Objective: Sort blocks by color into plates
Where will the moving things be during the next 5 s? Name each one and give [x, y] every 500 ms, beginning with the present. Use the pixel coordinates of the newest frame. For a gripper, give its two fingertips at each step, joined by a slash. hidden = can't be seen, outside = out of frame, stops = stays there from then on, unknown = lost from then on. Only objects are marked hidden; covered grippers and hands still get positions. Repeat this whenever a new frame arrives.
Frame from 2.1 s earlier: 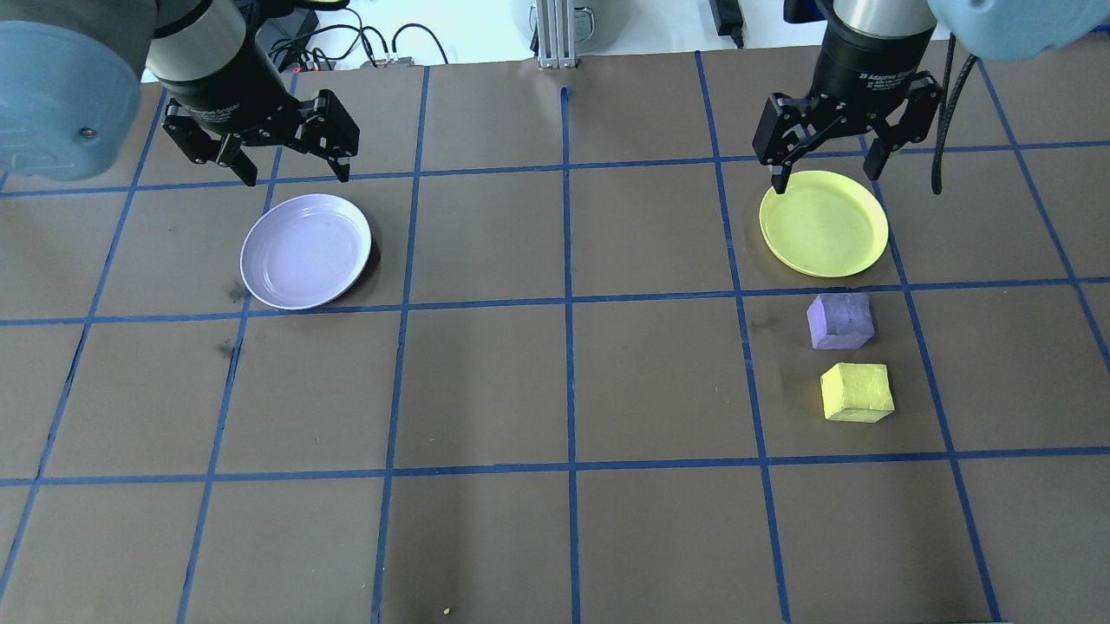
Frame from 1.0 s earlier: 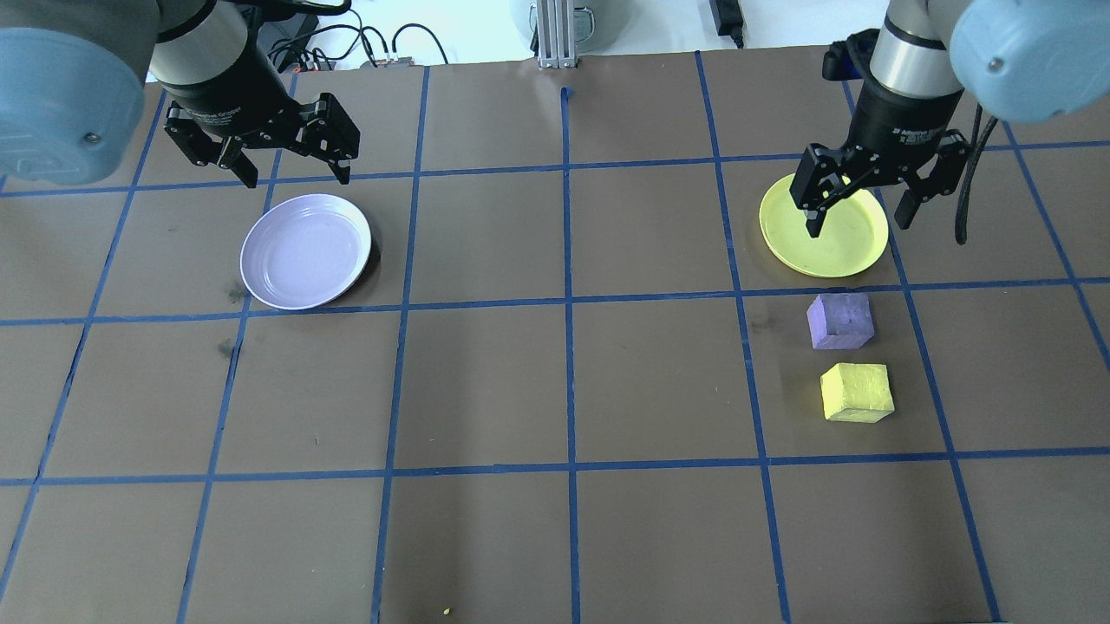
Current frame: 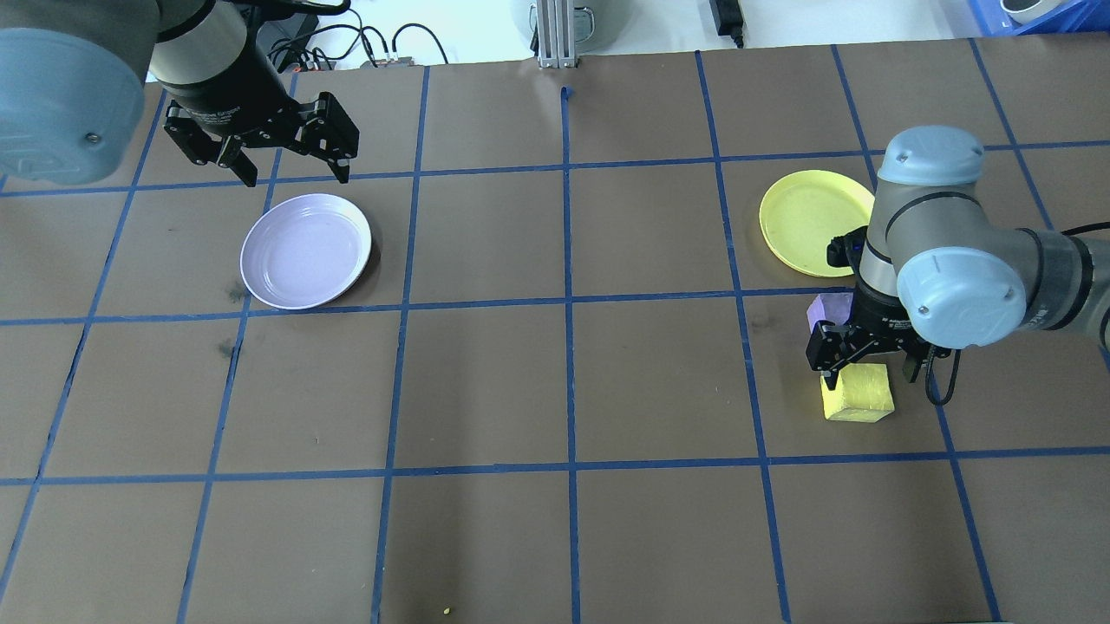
yellow block: [857, 392] [857, 392] [860, 390] [870, 358] [877, 265] [841, 214] [834, 219] stops
purple block: [839, 321] [839, 321] [839, 321] [839, 321] [839, 321] [839, 321] [839, 321] [839, 321] [839, 321] [839, 319] [820, 309]
robot's right gripper: [834, 389]/[905, 382] [835, 415]/[887, 410] [848, 414]/[875, 412] [862, 395]/[894, 392] [869, 278]/[901, 277] [828, 228]/[862, 227] [805, 225]/[868, 223] [811, 221]/[873, 219] [811, 283]/[875, 280] [827, 335]/[843, 334] [827, 325]/[840, 324]

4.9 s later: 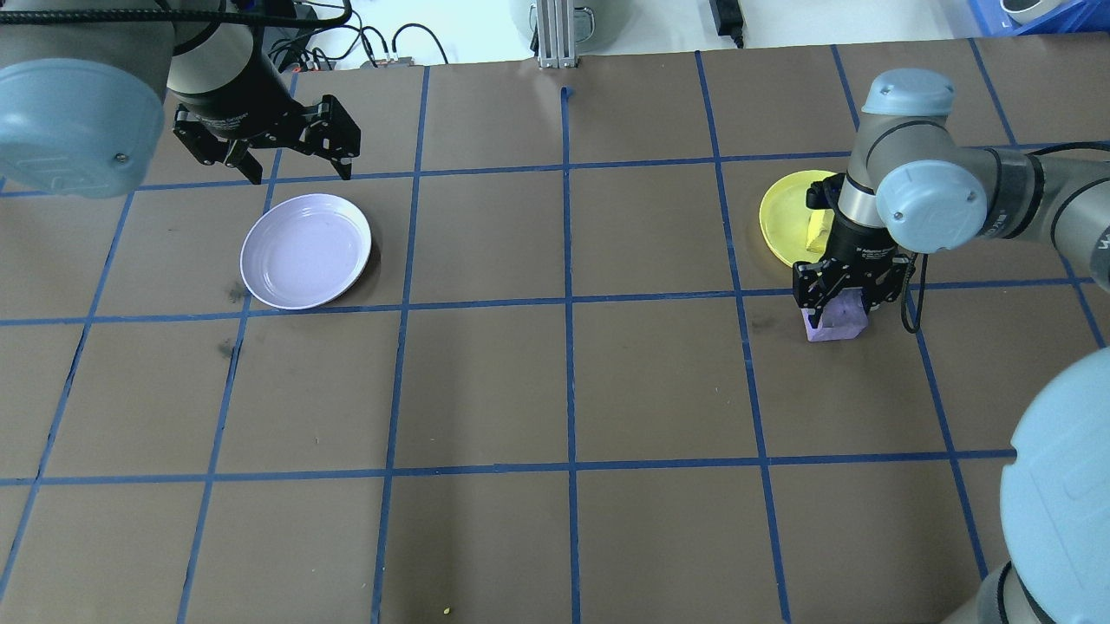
purple block: [834, 312] [749, 295] [595, 306] [506, 331] [495, 334] stops
robot's left gripper: [263, 178]/[346, 174] [263, 179]/[347, 175] [263, 179]/[346, 175] [264, 186]/[347, 182] [269, 205]/[351, 202] [283, 214]/[363, 211] [358, 233]/[432, 239] [426, 272]/[494, 284] [437, 316]/[502, 328] [444, 331]/[506, 343] [458, 334]/[519, 344]
robot's right gripper: [829, 329]/[842, 328] [748, 308]/[764, 309] [580, 321]/[603, 322] [475, 345]/[531, 342] [469, 342]/[536, 336] [547, 281]/[616, 277] [676, 212]/[759, 217] [724, 182]/[817, 193] stops

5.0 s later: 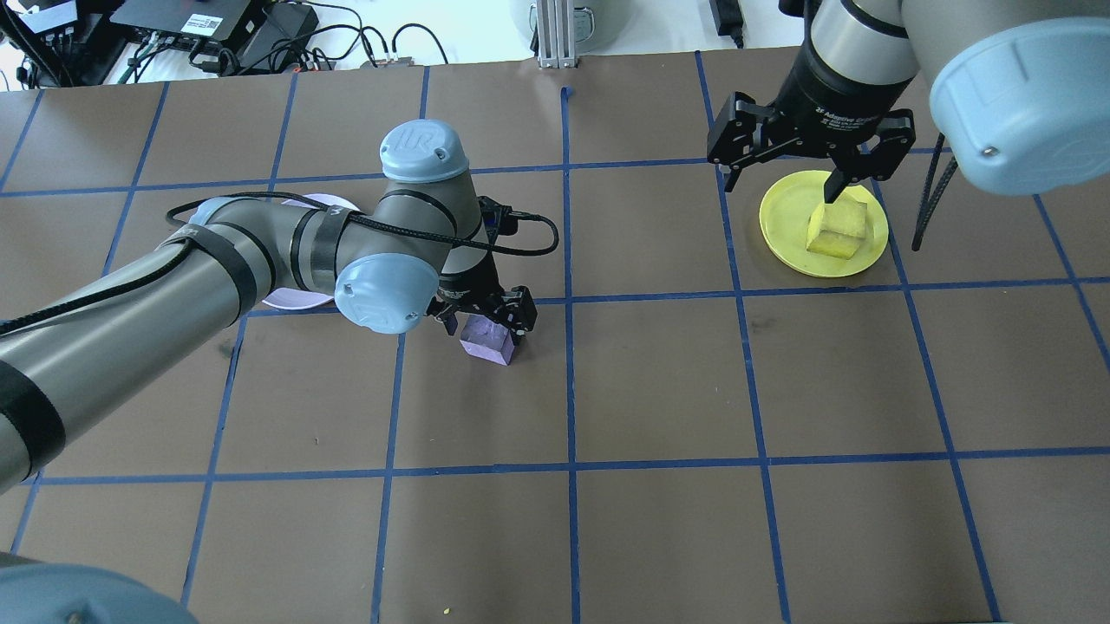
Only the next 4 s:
purple block: [491, 335] [492, 335] [446, 299] [362, 230] [307, 212] [306, 224] [293, 248] stops
robot's left gripper: [458, 334]/[519, 344] [494, 343]/[494, 343] [479, 331]/[479, 331] [369, 232]/[369, 232] [294, 212]/[297, 212] [266, 214]/[323, 220] [253, 210]/[313, 214] [216, 202]/[291, 195] [224, 196]/[305, 190]
robot's right gripper: [729, 186]/[823, 196] [730, 186]/[824, 197] [727, 188]/[821, 199] [726, 192]/[821, 202] [727, 194]/[821, 204] [727, 198]/[822, 208] [745, 212]/[841, 220] [780, 183]/[870, 192] [803, 163]/[888, 171]

